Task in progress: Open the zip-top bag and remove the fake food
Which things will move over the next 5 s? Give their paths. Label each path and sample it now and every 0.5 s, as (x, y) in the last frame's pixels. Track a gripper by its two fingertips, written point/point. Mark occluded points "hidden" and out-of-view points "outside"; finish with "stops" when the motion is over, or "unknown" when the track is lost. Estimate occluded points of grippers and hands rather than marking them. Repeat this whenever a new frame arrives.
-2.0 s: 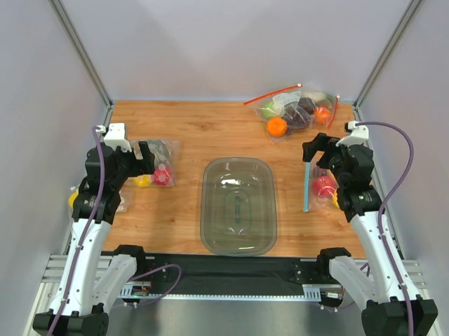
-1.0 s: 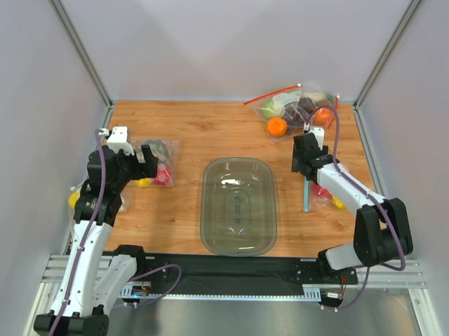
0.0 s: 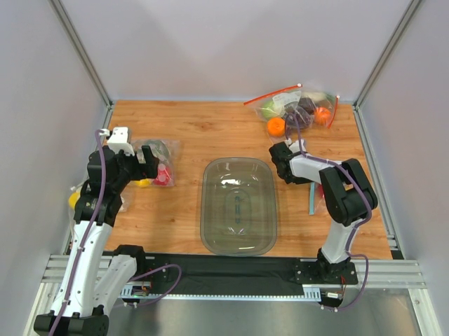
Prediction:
clear zip-top bag with blue seal: (330, 189) (320, 182) (297, 167) (270, 150) (236, 134) (226, 140) (224, 140) (225, 141) (222, 142) (211, 147) (211, 150)
red fake apple: (328, 189) (319, 180) (294, 163) (268, 149) (236, 136) (227, 142) (224, 143) (225, 142) (225, 140) (217, 145) (216, 148)
dark purple fake fig: hidden hidden hidden (256, 137) (222, 126) (211, 135) (208, 136) (209, 138) (208, 140) (202, 145) (201, 146)
yellow fake lemon: hidden hidden (304, 175) (275, 163) (239, 149) (232, 150) (230, 149) (231, 149) (226, 151) (208, 158) (207, 158)
fake peach: hidden hidden hidden hidden (220, 134) (213, 141) (211, 142) (211, 144) (205, 148) (193, 153) (192, 155)
robot's left gripper: (133, 159)/(157, 159) (135, 158)/(159, 159) (148, 147)/(171, 152) (189, 126)/(205, 140) (192, 133)/(207, 149) (192, 127)/(206, 141) (194, 122)/(208, 135) (203, 130)/(205, 133) (202, 135)/(202, 135) (197, 139)/(197, 139) (196, 142)/(196, 142)
robot's right gripper: (313, 180)/(315, 180) (308, 173)/(308, 173) (284, 156)/(284, 156) (265, 130)/(265, 130) (233, 122)/(233, 122) (225, 131)/(225, 131) (223, 135)/(223, 135) (223, 135)/(223, 135) (221, 130)/(222, 128) (199, 136)/(202, 128) (195, 138)/(198, 132)

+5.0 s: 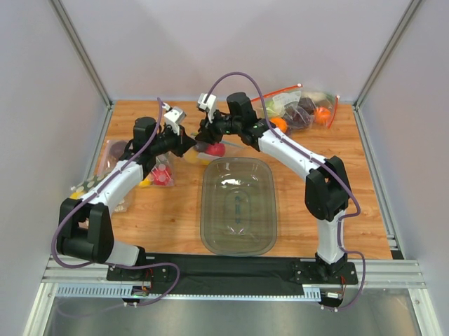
clear zip-top bag with blue seal: (211, 150) (211, 150) (210, 151) (211, 151) (211, 150) (208, 149) (204, 148) (200, 147) stops
red fake apple: (216, 148) (216, 149) (217, 150) (217, 150) (217, 150) (214, 150) (211, 148) (206, 149) stops
dark purple fake fig: (201, 146) (201, 147) (201, 148) (201, 149) (202, 149) (199, 148) (195, 146) (190, 145) stops
robot's left gripper: (196, 142)/(196, 142) (196, 144)/(196, 144) (196, 145)/(196, 145) (196, 144)/(198, 145) (197, 144)/(197, 144) (193, 142)/(193, 142) (187, 139)/(187, 139) (178, 137)/(178, 137) (176, 139)/(176, 139) stops
robot's right gripper: (195, 138)/(198, 132) (193, 138)/(195, 132) (193, 138)/(193, 137) (193, 138)/(193, 137) (195, 138)/(195, 137) (203, 141)/(203, 140) (215, 141)/(215, 141) (224, 147)/(224, 147) (229, 149)/(229, 149) (231, 152)/(231, 151) (227, 156)/(240, 142)

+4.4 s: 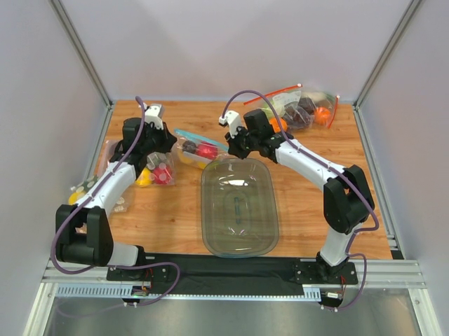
fake peach: (185, 155) (185, 155) (185, 155) (184, 154) (184, 154) (184, 153) (188, 147) (188, 147) hidden hidden hidden
robot's left gripper: (175, 138)/(175, 138) (174, 137)/(174, 137) (177, 138)/(177, 138) (178, 139)/(178, 139) (179, 139)/(179, 139) (179, 137)/(180, 138) (178, 130)/(186, 131) (182, 143)/(190, 142) (177, 148)/(187, 147) (183, 149)/(193, 148) (184, 146)/(194, 144)
robot's right gripper: (231, 151)/(231, 151) (228, 158)/(241, 144) (216, 131)/(229, 116) (207, 141)/(217, 130) (203, 141)/(211, 130) (199, 144)/(199, 144) (200, 131)/(200, 131) (198, 131)/(198, 131) (199, 132)/(199, 132) (199, 142)/(199, 142) (200, 144)/(200, 144)

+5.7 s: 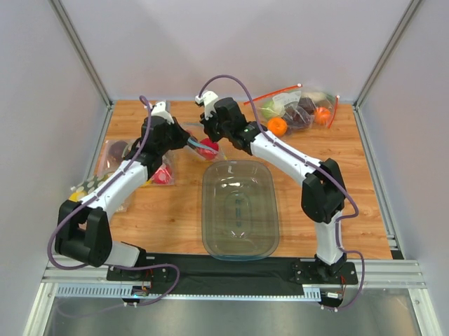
clear zip-top bag with blue seal: (202, 143) (201, 143) (202, 145) (203, 146) (201, 146) (200, 147) (198, 147) (195, 147) (193, 147) (193, 147) (196, 149)
dark purple fake fig: (192, 142) (191, 142) (192, 145) (193, 148) (194, 149) (195, 150) (194, 152) (191, 153) (189, 152) (189, 152) (193, 156)
yellow fake lemon: (201, 153) (198, 156) (198, 157) (198, 158) (196, 158) (194, 158) (192, 158) (187, 157) stops
robot's left gripper: (189, 134)/(189, 134) (192, 135)/(192, 135) (197, 141)/(197, 141) (197, 140)/(197, 140) (197, 138)/(197, 138) (197, 139)/(197, 139) (196, 141)/(196, 141) (194, 140)/(194, 140) (189, 140)/(189, 140) (191, 142)/(191, 142) (194, 145)/(194, 145)
robot's right gripper: (206, 131)/(206, 131) (215, 128)/(215, 128) (216, 142)/(228, 137) (203, 146)/(216, 139) (198, 147)/(211, 143) (202, 149)/(218, 145) (199, 154)/(217, 148) (192, 153)/(211, 146) (190, 152)/(209, 144) (195, 151)/(207, 147) (196, 149)/(209, 145)

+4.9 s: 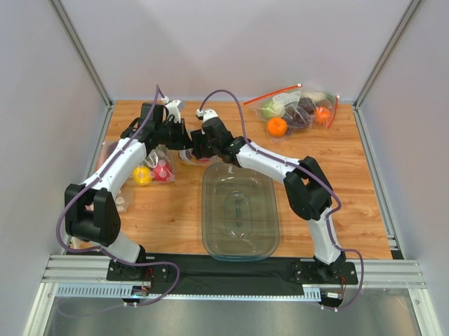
red fake apple: (201, 151) (206, 148) (219, 153) (236, 174) (251, 203) (257, 224) (254, 238) (249, 245) stops
dark purple fake fig: (191, 155) (201, 159) (202, 159) (203, 159) (201, 160) (199, 162) stops
yellow fake lemon: (187, 156) (189, 159) (189, 158) (189, 158) (188, 159) (187, 159) (188, 160) (189, 162) (187, 162) (184, 163) (182, 164)
robot's left gripper: (194, 145)/(194, 145) (192, 143)/(192, 143) (187, 142)/(187, 142) (187, 142)/(187, 142) (185, 139)/(185, 139) (186, 140)/(186, 140) (187, 143)/(187, 143) (188, 145)/(188, 145) (188, 147)/(188, 147) (187, 148)/(187, 148) (186, 150)/(186, 150)
robot's right gripper: (196, 151)/(209, 146) (198, 148)/(212, 143) (211, 148)/(226, 144) (232, 172)/(248, 167) (238, 192)/(259, 186) (229, 175)/(249, 167) (195, 149)/(206, 143) (190, 150)/(198, 146) (195, 159)/(206, 153) (192, 162)/(204, 155) (192, 165)/(203, 158)

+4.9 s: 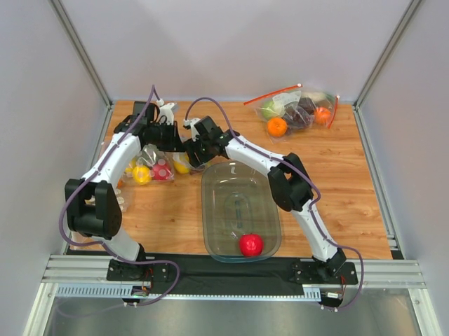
clear zip-top bag with blue seal: (189, 154) (189, 155) (189, 157) (194, 157) (197, 155) (198, 155) (197, 157) (200, 160) stops
dark purple fake fig: (196, 163) (196, 165) (198, 168) (202, 165) (203, 158) (200, 156) (201, 165) (208, 169) (213, 171) (218, 177) (254, 200)
yellow fake lemon: (182, 164) (183, 165) (184, 166) (190, 165) (196, 164) (203, 166) (204, 170) stops
fake peach: hidden hidden hidden hidden (189, 150) (190, 151) (192, 153) (196, 155) (197, 156) (198, 156) (194, 157)
robot's right gripper: (192, 165)/(203, 158) (194, 170)/(204, 163) (195, 172)/(203, 166) (201, 166)/(211, 161) (202, 156)/(212, 153) (196, 152)/(205, 150) (199, 166)/(206, 163) (206, 168)/(213, 164) (210, 170)/(215, 165) (215, 177)/(220, 169) (219, 177)/(226, 166)

